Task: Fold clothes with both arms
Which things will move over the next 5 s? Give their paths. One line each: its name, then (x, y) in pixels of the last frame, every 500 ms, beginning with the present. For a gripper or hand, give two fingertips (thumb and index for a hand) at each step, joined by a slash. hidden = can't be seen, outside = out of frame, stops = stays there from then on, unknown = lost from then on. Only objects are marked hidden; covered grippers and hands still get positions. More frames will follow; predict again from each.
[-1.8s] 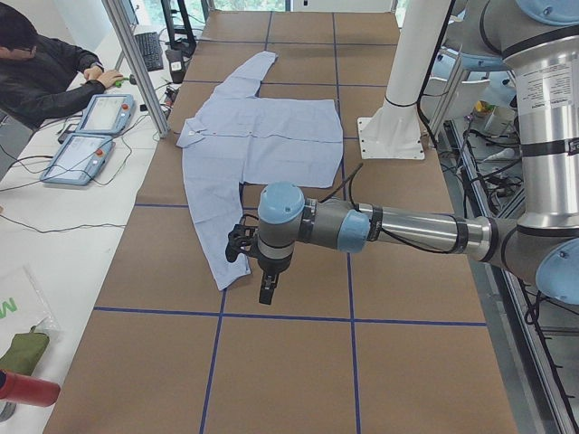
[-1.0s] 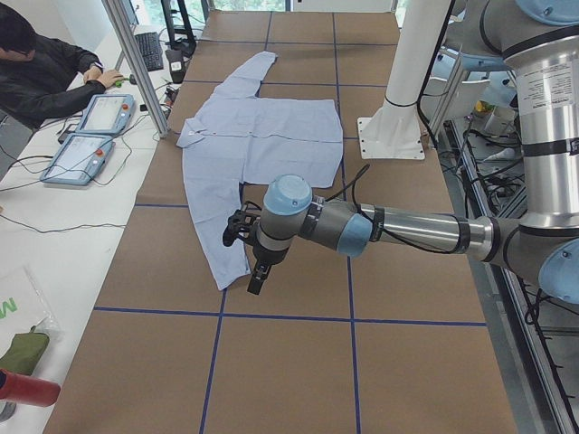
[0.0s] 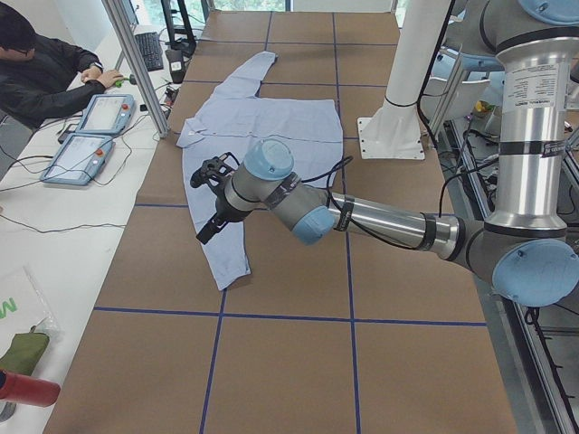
human hand on the right: (116, 73)/(125, 78) (116, 73)/(125, 78) (116, 73)/(125, 78) (116, 73)/(125, 78) (116, 73)/(125, 78) (116, 73)/(125, 78) (103, 71)/(112, 73) (90, 68)/(99, 68) (78, 65)/(87, 64) stops
robot's right gripper: outside (275, 8)/(276, 2) (275, 26)/(278, 21) (274, 38)/(278, 34) (273, 47)/(278, 43) (273, 52)/(276, 50) stops

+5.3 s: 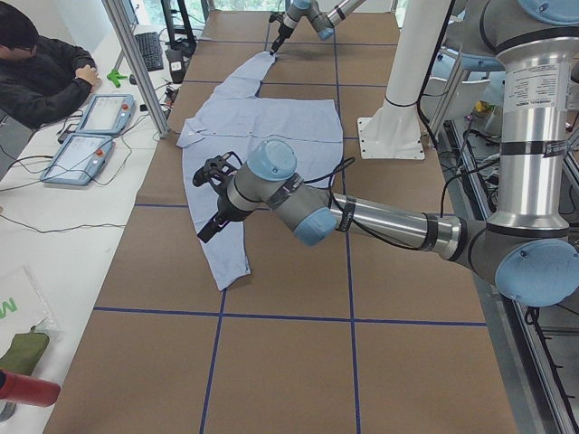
robot's right gripper: (271, 57)/(275, 54) (272, 58)/(275, 55) (272, 58)/(273, 57) (267, 55)/(267, 55) (243, 54)/(243, 54) (229, 70)/(230, 70) (227, 102)/(227, 101) (231, 120)/(231, 120) (231, 130)/(232, 127) (219, 114)/(228, 103) (216, 75)/(222, 66)

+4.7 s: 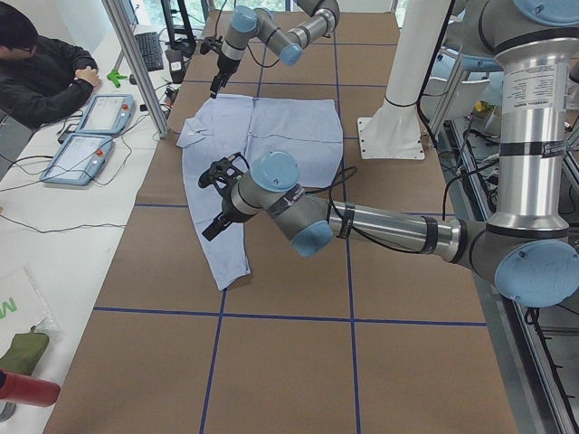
light blue long-sleeved shirt: (252, 156) (252, 156) (252, 156) (252, 156) (252, 156) (252, 156) (253, 155) (253, 154) (254, 153) (257, 149) (259, 145)
robot's left gripper: (209, 234)/(232, 213) (217, 241)/(238, 220) (225, 266)/(237, 241) (234, 275)/(237, 250) (239, 275)/(241, 251) (241, 277)/(242, 256) (240, 275)/(241, 260) (240, 267)/(240, 267) (243, 248)/(243, 248) (233, 197)/(233, 197) (240, 132)/(240, 131)
robot's right gripper: (214, 99)/(223, 88) (225, 54)/(229, 46) (246, 19)/(247, 12) (254, 10)/(254, 3) stops

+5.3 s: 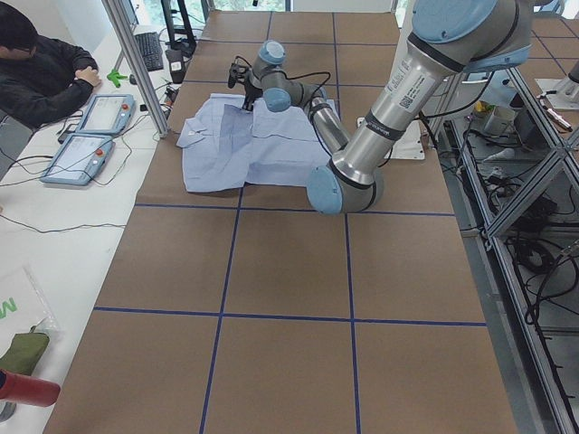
robot's left gripper: (245, 108)/(245, 107) (246, 94)/(246, 94) (250, 100)/(251, 97) (253, 101)/(259, 85) (269, 104)/(278, 86) (280, 122)/(288, 103) (290, 151)/(296, 133) (311, 171)/(314, 152) (314, 182)/(317, 164) (320, 185)/(322, 168) (323, 187)/(324, 173)
robot's right gripper: (255, 8)/(256, 2) (255, 8)/(256, 2) (255, 8)/(255, 2) (255, 8)/(255, 2) (259, 12)/(260, 7) (279, 34)/(282, 30) (304, 60)/(308, 54) stops

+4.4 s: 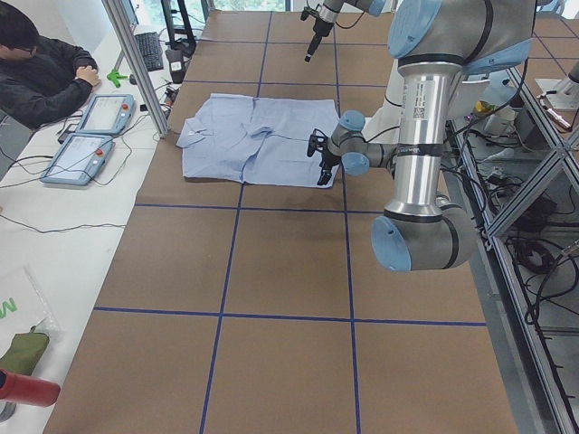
robot's left gripper: (319, 184)/(321, 168) (323, 186)/(324, 172) (324, 187)/(324, 173) (325, 187)/(325, 174) (325, 187)/(325, 175) (325, 188)/(325, 176) (325, 188)/(325, 176) (325, 185)/(325, 179) (325, 179)/(325, 179) (330, 168)/(330, 168) (331, 163)/(331, 162)
robot's right gripper: (307, 63)/(311, 57) (306, 63)/(310, 57) (306, 63)/(310, 57) (307, 63)/(310, 57) (307, 63)/(310, 57) (306, 63)/(310, 57) (306, 63)/(310, 56) (306, 63)/(310, 56) (306, 63)/(310, 57) (307, 64)/(311, 57) (313, 74)/(318, 67)

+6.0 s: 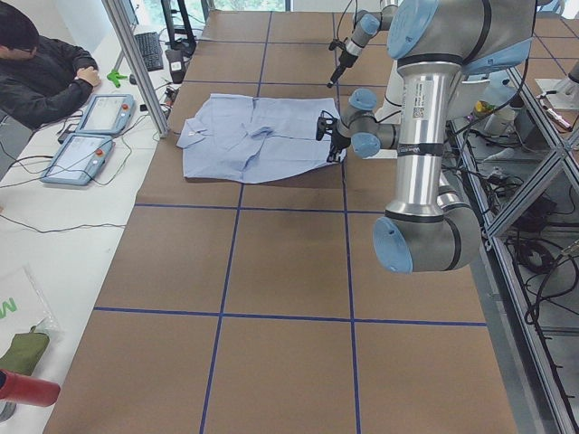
light blue long-sleeved shirt: (261, 137) (261, 137) (261, 137) (261, 137) (261, 137) (265, 133) (274, 128) (274, 130) (271, 136) (266, 138) (261, 140)
robot's left gripper: (328, 161)/(328, 161) (327, 161)/(327, 161) (327, 160)/(327, 160) (328, 159)/(328, 159) (328, 158)/(328, 158) (329, 149)/(329, 149) (344, 117)/(344, 117) (331, 107)/(331, 107) (290, 124)/(290, 124) (265, 131)/(265, 131) (250, 136)/(250, 136)
robot's right gripper: (329, 89)/(333, 85) (331, 97)/(335, 93) (331, 102)/(334, 99) (332, 102)/(334, 100) (332, 102)/(332, 102) (327, 91)/(327, 91) (335, 57)/(335, 57) (323, 49)/(323, 49) (294, 53)/(294, 53) (261, 61)/(262, 61) (247, 67)/(248, 67)

